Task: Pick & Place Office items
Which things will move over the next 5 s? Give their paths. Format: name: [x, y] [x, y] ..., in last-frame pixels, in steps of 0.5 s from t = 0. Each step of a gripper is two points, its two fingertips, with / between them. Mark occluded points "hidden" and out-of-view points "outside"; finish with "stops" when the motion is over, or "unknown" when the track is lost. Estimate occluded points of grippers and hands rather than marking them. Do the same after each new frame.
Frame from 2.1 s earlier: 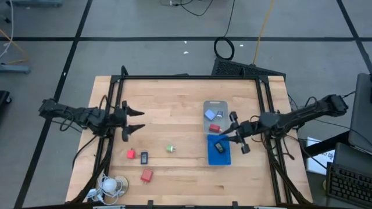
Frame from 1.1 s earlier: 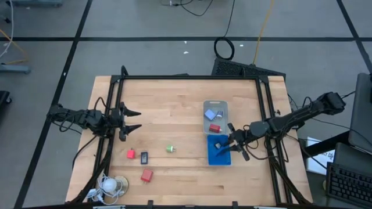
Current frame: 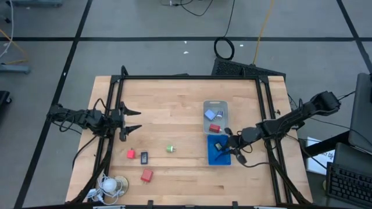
robot's left gripper: [142, 114]/[142, 125] [142, 114]/[142, 125] [142, 114]/[142, 125] [142, 114]/[142, 125] [142, 114]/[142, 125] [142, 114]/[142, 125] [142, 114]/[142, 125] [142, 114]/[142, 125] [141, 112]/[141, 123] [147, 122]/[146, 129] [145, 148]/[149, 152]
robot's right gripper: [221, 155]/[220, 152] [219, 155]/[218, 153] [219, 155]/[218, 152] [219, 154]/[218, 151] [219, 154]/[218, 151] [219, 154]/[217, 151] [218, 154]/[216, 150] [220, 149]/[217, 143] [224, 136]/[221, 126] stops

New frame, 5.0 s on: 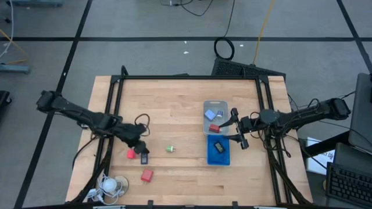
bright pink charger: [131, 154] [131, 154] [130, 154] [130, 154] [131, 154] [131, 154] hidden hidden [166, 108] [173, 99] [177, 103]
robot's left gripper: [145, 148]/[149, 152] [129, 152]/[135, 155] [119, 154]/[125, 157] [123, 151]/[133, 154] [121, 151]/[132, 154] [124, 153]/[133, 155] [128, 150]/[134, 152] [134, 143]/[139, 146] [163, 113]/[167, 118] [177, 95]/[179, 100] [181, 104]/[182, 109]
robot's right gripper: [222, 137]/[219, 127] [222, 137]/[219, 128] [222, 137]/[219, 128] [221, 139]/[219, 130] [221, 139]/[219, 130] [221, 139]/[219, 130] [221, 139]/[219, 130] [221, 139]/[219, 129] [218, 135]/[216, 125] [209, 118]/[211, 109] [193, 117]/[194, 108]

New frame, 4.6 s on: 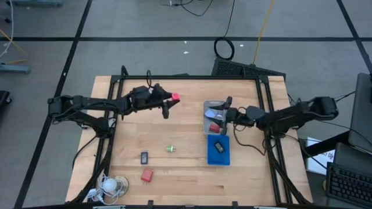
bright pink charger: [175, 97] [177, 104] [178, 107] [180, 109] [183, 112] [183, 114] [182, 115] [181, 117] [181, 118] [183, 118] [187, 117]
robot's left gripper: [178, 96]/[180, 100] [181, 106]/[182, 111] [182, 107]/[182, 111] [185, 109]/[186, 113] [187, 110]/[187, 115] [187, 112]/[187, 118] [187, 113]/[187, 119] [187, 114]/[186, 119] [187, 108]/[185, 118] [176, 103]/[174, 114] [165, 102]/[164, 113]
robot's right gripper: [207, 117]/[209, 108] [190, 118]/[192, 109] [185, 117]/[187, 107] [183, 116]/[187, 104] [183, 119]/[186, 109] [183, 120]/[186, 110] [184, 119]/[185, 113] [183, 120]/[185, 114] [183, 121]/[185, 115] [184, 121]/[185, 114] [188, 121]/[189, 114]

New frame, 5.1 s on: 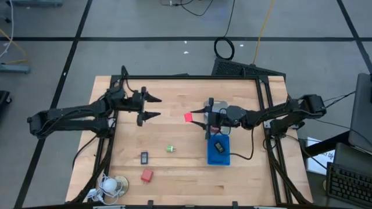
bright pink charger: [188, 117] [205, 111] [218, 109] [218, 115] [218, 120] [220, 123] stops
robot's left gripper: [162, 101]/[161, 113] [152, 98]/[152, 109] [151, 98]/[152, 109] stops
robot's right gripper: [190, 120]/[191, 113] [207, 115]/[208, 108] [219, 111]/[220, 106] [219, 118]/[220, 112] [220, 123]/[221, 118] [223, 125]/[224, 120] [222, 127]/[224, 122] [223, 125]/[224, 120] stops

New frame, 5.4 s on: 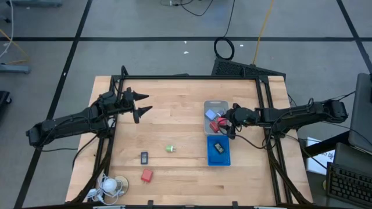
robot's left gripper: [149, 96]/[152, 106] [149, 96]/[152, 106] [149, 96]/[152, 106] [149, 96]/[152, 106] [148, 90]/[151, 99] [148, 90]/[150, 98] [153, 108]/[151, 114] [151, 140]/[152, 147] [140, 156]/[148, 159] [138, 158]/[147, 160] [136, 160]/[142, 164]
robot's right gripper: [219, 126]/[221, 117] [215, 123]/[217, 115] [211, 119]/[212, 110] [211, 124]/[211, 114] [218, 125]/[216, 115] [225, 125]/[224, 115] [226, 125]/[224, 114] [226, 125]/[224, 114] [226, 124]/[225, 113] stops

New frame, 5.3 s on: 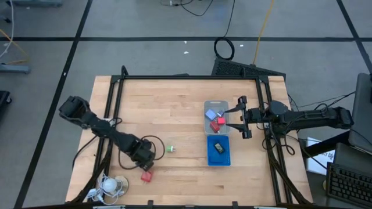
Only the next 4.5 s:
dark navy charger: hidden hidden hidden hidden hidden hidden [175, 122] [168, 109] [161, 99] [169, 110]
robot's left gripper: [135, 160]/[140, 165] [132, 164]/[137, 168] [136, 161]/[139, 164] [139, 158]/[141, 162] [139, 159]/[141, 161] [148, 149]/[149, 151] [171, 125]/[172, 127] [174, 106]/[175, 107] [164, 101]/[165, 102] [176, 113]/[176, 115]
robot's right gripper: [227, 123]/[225, 112] [227, 123]/[225, 112] [227, 123]/[225, 112] [227, 123]/[225, 112] [227, 123]/[225, 112] [224, 124]/[222, 113] [215, 122]/[215, 111] [214, 119]/[214, 109] [213, 119]/[214, 109] [197, 118]/[197, 109]

